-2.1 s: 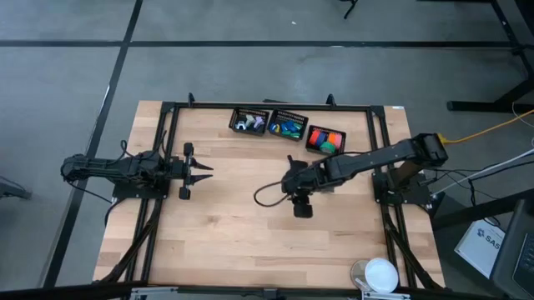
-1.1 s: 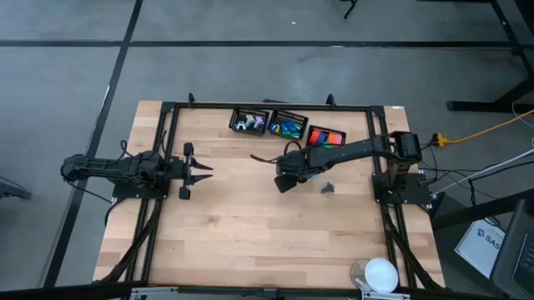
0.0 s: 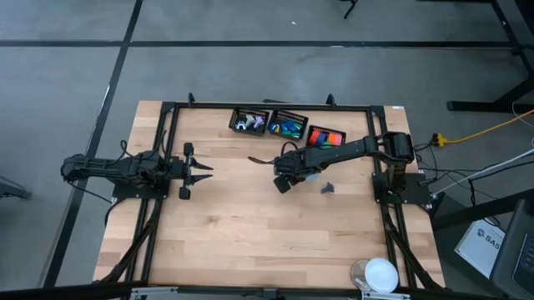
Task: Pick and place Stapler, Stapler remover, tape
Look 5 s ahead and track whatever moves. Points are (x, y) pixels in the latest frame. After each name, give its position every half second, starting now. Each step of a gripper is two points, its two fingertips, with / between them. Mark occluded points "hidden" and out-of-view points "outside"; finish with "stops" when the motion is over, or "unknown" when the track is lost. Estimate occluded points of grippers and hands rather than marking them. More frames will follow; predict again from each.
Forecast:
robot's left gripper: (213, 170)/(213, 175) (213, 170)/(213, 175) (213, 170)/(213, 175) (213, 170)/(213, 175) (208, 150)/(208, 154) (209, 151)/(209, 154) (209, 151)/(209, 154) (209, 151)/(209, 154) (209, 151)/(209, 154) (209, 151)/(209, 154) (211, 162)/(211, 167)
robot's right gripper: (292, 178)/(294, 177) (282, 173)/(284, 171) (268, 143)/(270, 142) (268, 128)/(270, 126) (258, 126)/(260, 125) (259, 123)/(260, 122) (260, 120)/(261, 119) (257, 121)/(263, 116) (255, 122)/(260, 117) (257, 152)/(258, 147) (266, 171)/(266, 167)

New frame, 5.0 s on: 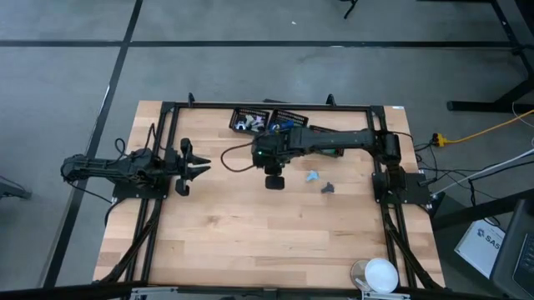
robot's right gripper: (266, 171)/(266, 167) (270, 173)/(270, 170) (288, 180)/(288, 177) (305, 187)/(304, 183) (309, 185)/(304, 174) (310, 183)/(307, 174) (310, 179)/(310, 178) (318, 175)/(317, 171) (316, 179)/(312, 168) (318, 179)/(315, 169) (322, 176)/(322, 173)

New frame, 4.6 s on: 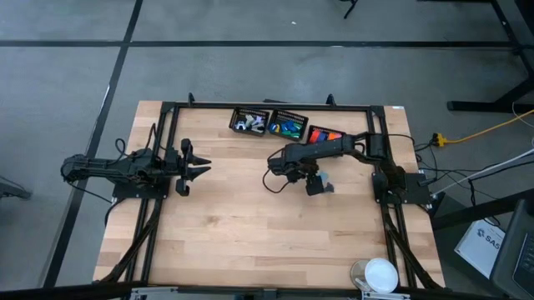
light blue staple remover: (322, 178) hidden hidden hidden hidden hidden (249, 123) stops
robot's right gripper: (319, 179)/(316, 169) (322, 175)/(321, 173) (306, 170)/(305, 168) (280, 161)/(280, 159) (254, 145)/(254, 143) (243, 118)/(243, 115) (249, 120)/(250, 118) (251, 120)/(253, 115) (253, 124)/(256, 115) (254, 154)/(255, 144) (284, 189)/(283, 179)

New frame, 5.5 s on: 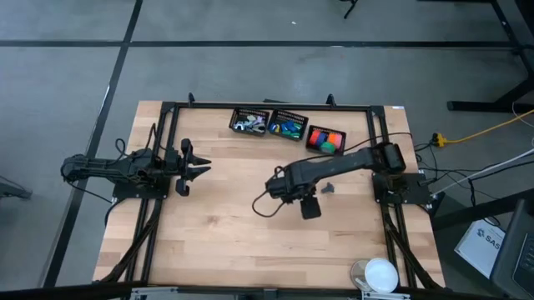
dark gray staple remover: (328, 188) (328, 188) hidden hidden hidden hidden hidden hidden (239, 154) (238, 127) (243, 124)
robot's right gripper: (310, 201)/(307, 191) (329, 194)/(325, 185) (327, 191)/(322, 182) (330, 192)/(325, 184) (330, 190)/(325, 184) (323, 190)/(322, 188) (294, 193)/(293, 191) (261, 181)/(261, 179) (239, 156)/(239, 154) (242, 126)/(242, 123) (249, 119)/(249, 116)

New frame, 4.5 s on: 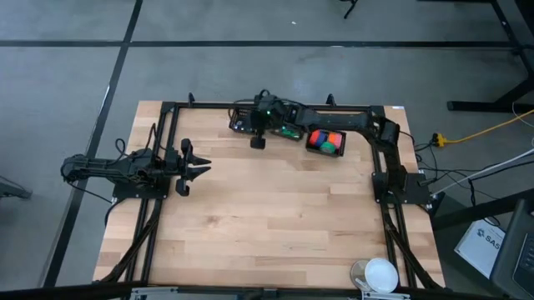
robot's right gripper: (242, 126)/(242, 123) (249, 119)/(249, 116) (249, 119)/(250, 113) (248, 123)/(251, 110) (252, 126)/(256, 112) (269, 154)/(271, 137) (300, 179)/(300, 163) (318, 183)/(317, 166) (322, 179)/(322, 162) (325, 186)/(323, 170) (328, 182)/(328, 165)

